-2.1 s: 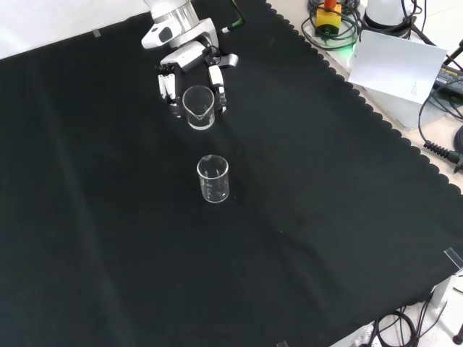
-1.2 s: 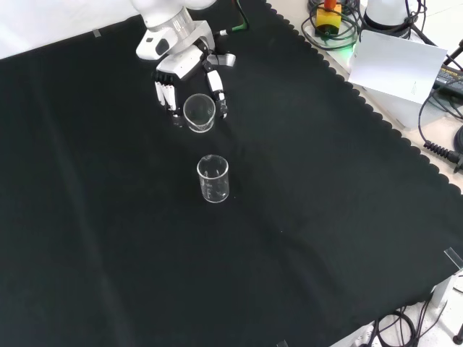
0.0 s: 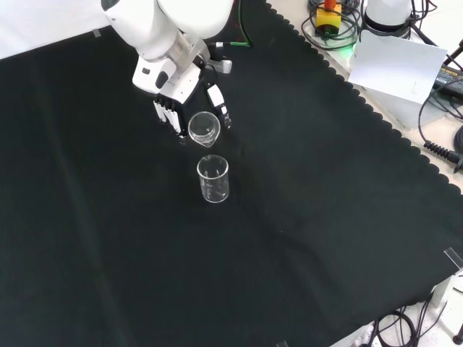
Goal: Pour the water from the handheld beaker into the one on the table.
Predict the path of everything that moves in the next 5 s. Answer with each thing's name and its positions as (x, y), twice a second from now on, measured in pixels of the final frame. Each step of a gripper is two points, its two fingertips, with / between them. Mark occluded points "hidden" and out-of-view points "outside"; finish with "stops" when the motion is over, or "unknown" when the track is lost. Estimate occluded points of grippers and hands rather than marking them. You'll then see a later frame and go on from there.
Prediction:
robot gripper: (183, 142)/(229, 126) (184, 145)/(229, 127) (187, 146)/(231, 128) (188, 148)/(232, 130) stops

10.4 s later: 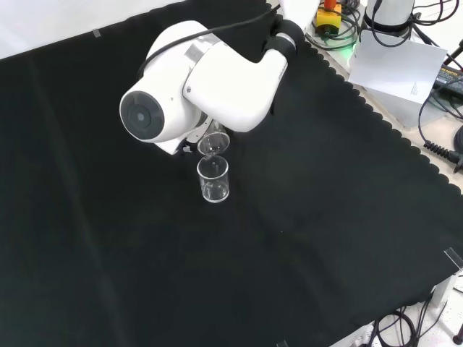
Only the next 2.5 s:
clear glass beaker: (211, 133) (211, 132) (210, 131) (208, 129) (203, 124) (196, 121)
robot gripper: (191, 150)/(237, 132) (191, 149)/(236, 131) (190, 149)/(236, 130) (189, 146)/(235, 128) (183, 140)/(229, 123) (175, 136)/(222, 120)

